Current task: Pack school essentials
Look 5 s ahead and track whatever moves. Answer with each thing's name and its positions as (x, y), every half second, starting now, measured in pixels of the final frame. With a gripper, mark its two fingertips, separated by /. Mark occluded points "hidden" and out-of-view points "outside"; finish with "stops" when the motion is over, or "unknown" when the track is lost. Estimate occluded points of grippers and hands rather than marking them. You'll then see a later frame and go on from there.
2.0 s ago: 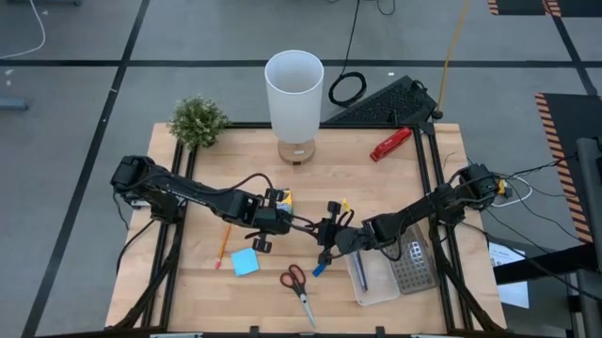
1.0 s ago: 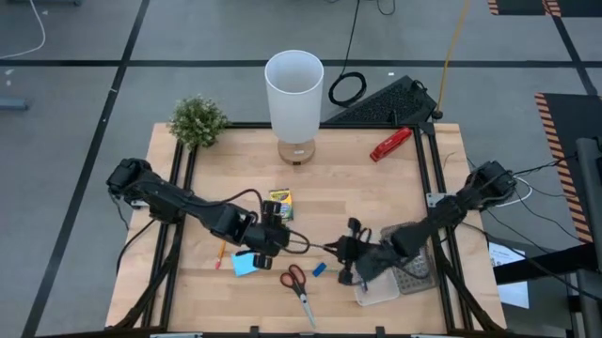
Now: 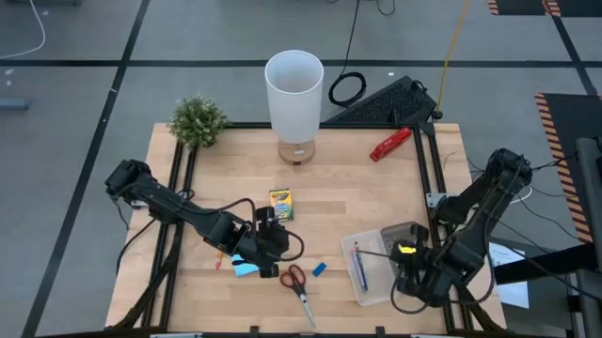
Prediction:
dark pencil with orange eraser cap: (377, 254) (374, 254) (369, 262) (368, 267) stops
yellow pencil with pink eraser cap: (225, 240) (225, 240) (225, 240) (225, 240) (225, 240) (225, 240) (225, 240) (226, 240) (232, 241) (231, 236) (236, 236)
robot's left gripper: (288, 234)/(289, 247) (294, 236)/(295, 249) (294, 237)/(295, 250) (292, 243)/(293, 256) (284, 241)/(285, 254) (245, 243)/(252, 252) (216, 244)/(226, 250) (216, 247)/(226, 253) (221, 253)/(224, 255) (221, 252)/(223, 253) (224, 244)/(225, 245)
robot's right gripper: (392, 257)/(392, 256) (386, 258)/(387, 257) (382, 269)/(384, 265) (378, 276)/(382, 268) (359, 269)/(360, 266) (353, 264)/(354, 261) (346, 252)/(346, 249) (344, 257)/(344, 253) (344, 260)/(344, 257) (344, 260)/(344, 257) (338, 263)/(338, 259)

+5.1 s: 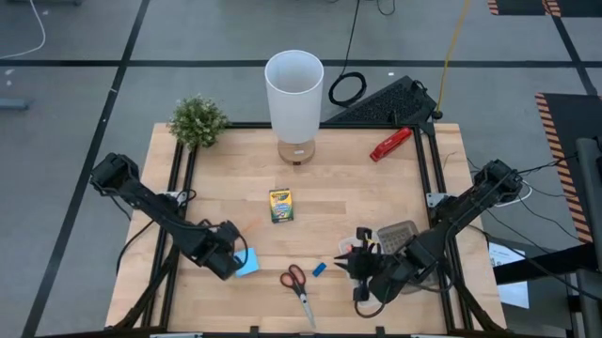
yellow pencil with pink eraser cap: (238, 237) (254, 242) (266, 241) (270, 230) (273, 223) (277, 223) (284, 225) (309, 238) (345, 265) (369, 269) (368, 269)
robot's left gripper: (227, 246)/(228, 247) (248, 247)/(248, 248) (255, 233)/(255, 234) (259, 221)/(258, 222) (262, 211)/(261, 212) (264, 212)/(263, 213) (272, 212)/(268, 222) (272, 223)/(271, 243) (272, 232)/(272, 249) (275, 234)/(275, 251) (279, 233)/(281, 251)
robot's right gripper: (334, 262)/(335, 258) (310, 255)/(313, 240) (301, 232)/(305, 220) (286, 239)/(289, 230) (286, 235)/(288, 228) (287, 231)/(288, 229) (288, 231)/(289, 230) (321, 250)/(322, 249) (358, 281)/(358, 280) (377, 282)/(378, 282) (372, 281)/(376, 278)

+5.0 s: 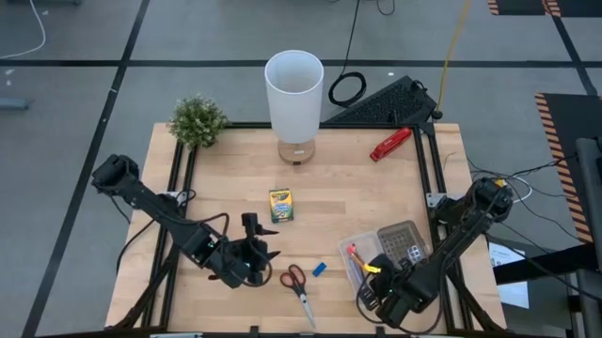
robot's left gripper: (279, 233)/(281, 251) (279, 236)/(280, 254) (279, 235)/(281, 253) (279, 235)/(281, 253) (279, 235)/(281, 253) (279, 237)/(280, 255) (276, 234)/(278, 252) (263, 244)/(266, 261) stops
robot's right gripper: (372, 281)/(376, 278) (374, 289)/(380, 283) (375, 286)/(379, 282) (375, 281)/(377, 279) (372, 277)/(373, 276) (366, 273)/(368, 270) (351, 257)/(353, 253) (328, 259)/(328, 254) (319, 279)/(314, 267) stops

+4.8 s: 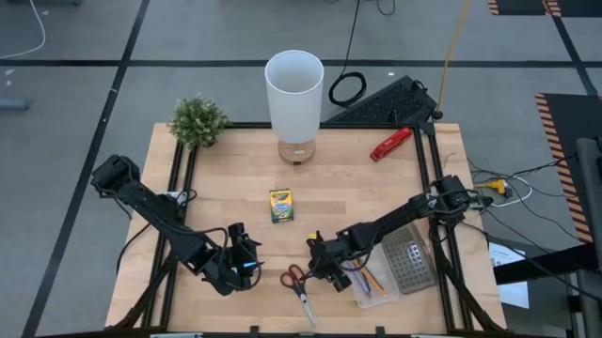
blue eraser: hidden hidden (318, 269) hidden hidden hidden (375, 271) (375, 271) hidden hidden hidden
robot's left gripper: (262, 245)/(264, 262) (262, 245)/(264, 262) (271, 252)/(271, 270) (275, 256)/(275, 273) (281, 260)/(280, 277) (282, 261)/(281, 278) (282, 263)/(281, 280) (281, 267)/(278, 285) (286, 282)/(280, 299) stops
robot's right gripper: (318, 278)/(312, 268) (317, 275)/(315, 271) (314, 276)/(311, 271) (335, 273)/(334, 268) (361, 271)/(362, 266) (372, 271)/(374, 267) (374, 271)/(377, 266) (371, 270)/(375, 262) (367, 271)/(370, 262) (362, 271)/(364, 261) (355, 265)/(356, 254)

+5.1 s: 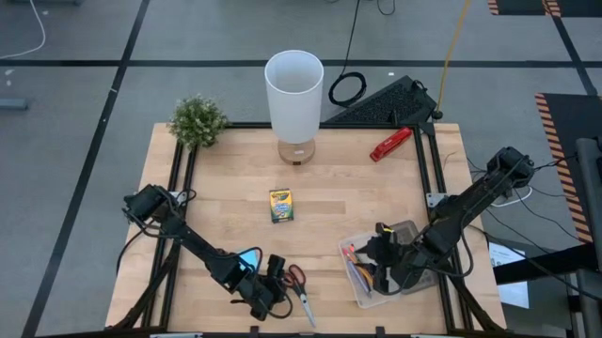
scissors with red and black handles: (298, 292) (298, 292) (299, 291) (302, 284) (304, 266) (307, 249) (312, 229) (315, 217) (315, 211) stops
robot's left gripper: (290, 283)/(285, 299) (289, 282)/(283, 297) (288, 281)/(284, 290) (287, 279)/(286, 280) (289, 261)/(289, 263) (294, 245)/(293, 247) (297, 230)/(297, 231) (301, 217)/(301, 218) stops
robot's right gripper: (354, 264)/(355, 253) (354, 263)/(354, 252) (353, 262)/(354, 251) (353, 262)/(354, 251) (351, 257)/(353, 246) (341, 250)/(344, 239) (328, 246)/(331, 235) (324, 229)/(329, 215) (319, 220)/(324, 206) (320, 218)/(324, 207) (321, 215)/(323, 211)

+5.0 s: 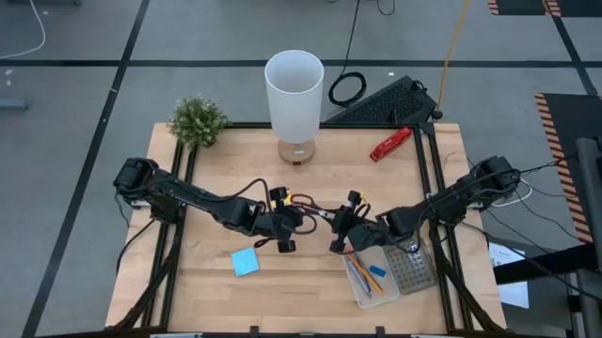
scissors with red and black handles: (317, 211) (317, 221) (331, 243) (351, 261) (376, 262) (380, 260) (376, 262) stops
robot's left gripper: (302, 215)/(302, 217) (302, 225)/(303, 235) (293, 230)/(293, 246) (285, 227)/(286, 243) (286, 228)/(287, 243) (286, 226)/(288, 242) (286, 226)/(288, 242) (284, 226)/(285, 241) (268, 231)/(271, 244) (264, 214)/(267, 226) (270, 220)/(271, 227)
robot's right gripper: (321, 215)/(323, 211) (322, 223)/(323, 220) (333, 243)/(335, 240) (352, 269)/(354, 266) (387, 269)/(389, 267) (381, 261)/(384, 259) (374, 267)/(383, 262) (355, 260)/(361, 251) (345, 252)/(349, 241) (315, 232)/(320, 221) (307, 217)/(313, 208)

